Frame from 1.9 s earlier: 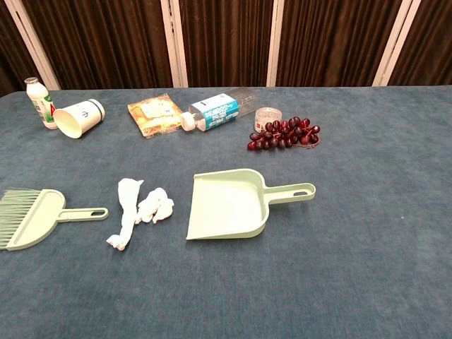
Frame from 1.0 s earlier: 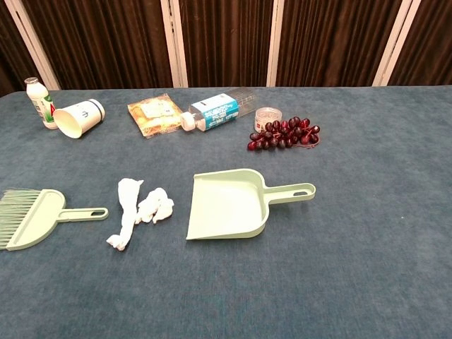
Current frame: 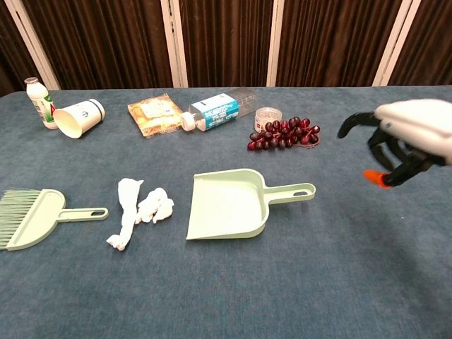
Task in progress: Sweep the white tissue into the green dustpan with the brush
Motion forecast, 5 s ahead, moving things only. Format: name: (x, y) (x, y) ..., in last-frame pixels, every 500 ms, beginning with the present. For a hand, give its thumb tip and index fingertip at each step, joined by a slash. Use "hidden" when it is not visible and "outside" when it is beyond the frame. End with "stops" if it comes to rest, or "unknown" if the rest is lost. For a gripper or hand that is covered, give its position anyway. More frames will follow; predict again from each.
green dustpan: (239, 203) (239, 203) (239, 203) (239, 203) (239, 204) (239, 204) (255, 195) (259, 192) (263, 189) stops
left robot hand: outside outside outside outside outside outside outside outside (44, 177)/(64, 143) (53, 207)/(70, 179) (61, 220)/(75, 197)
right robot hand: (364, 173)/(340, 136) (334, 197)/(314, 165) (324, 206)/(309, 180) (313, 207)/(299, 183) (308, 200)/(297, 185) (307, 192)/(297, 181) (321, 177)/(310, 166) (325, 171)/(314, 161) (329, 165)/(317, 155) stops

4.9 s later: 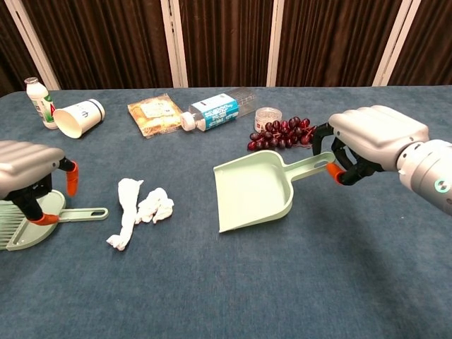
green hand brush: (35, 218) (35, 218) (35, 219) (41, 212) (64, 197) (94, 194) (135, 185) (179, 179) (222, 161) (189, 153) (193, 187)
long twisted white tissue: (126, 213) (126, 213) (126, 213) (126, 213) (126, 213) (126, 213) (134, 214) (168, 214) (234, 215) stops
crumpled white tissue ball: (155, 206) (155, 206) (155, 206) (155, 206) (155, 206) (155, 206) (159, 205) (174, 202) (224, 196) (215, 200) (213, 201)
left robot hand: (57, 219)/(72, 195) (75, 224)/(85, 205) (68, 225)/(75, 208) (71, 216)/(76, 201) (89, 195)/(93, 179) (116, 184)/(118, 167) (153, 173)/(153, 155) (201, 164)/(197, 145) (237, 147)/(232, 128) (201, 141)/(197, 121) (207, 172)/(202, 153)

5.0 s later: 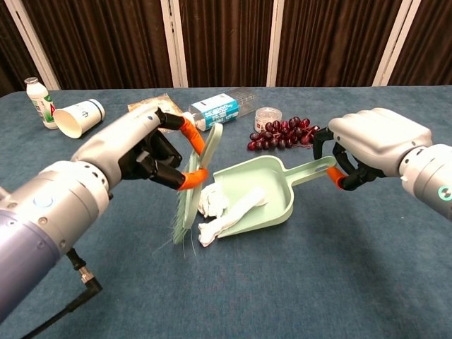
green hand brush: (193, 187) (215, 187) (240, 182) (269, 161) (262, 137) (233, 102) (204, 76) (129, 89) (65, 160) (88, 192) (97, 196)
long twisted white tissue: (232, 216) (240, 215) (252, 209) (276, 192) (276, 193) (281, 196) (280, 201) stops
crumpled white tissue ball: (213, 201) (224, 199) (241, 196) (269, 186) (258, 184) (261, 185) (264, 186) stops
left robot hand: (207, 172)/(202, 153) (230, 173)/(224, 154) (256, 169)/(250, 150) (285, 146)/(278, 127) (278, 124)/(271, 105) (247, 87)/(241, 68) (216, 59)/(210, 39) (144, 87)/(150, 63) (58, 152)/(74, 127) (35, 167)/(74, 111) outside
right robot hand: (328, 169)/(317, 160) (328, 168)/(317, 159) (327, 167)/(316, 158) (327, 165)/(315, 156) (331, 168)/(319, 159) (336, 173)/(322, 157) (349, 174)/(324, 136) (365, 160)/(337, 115) (373, 158)/(345, 112) (385, 156)/(356, 108) outside

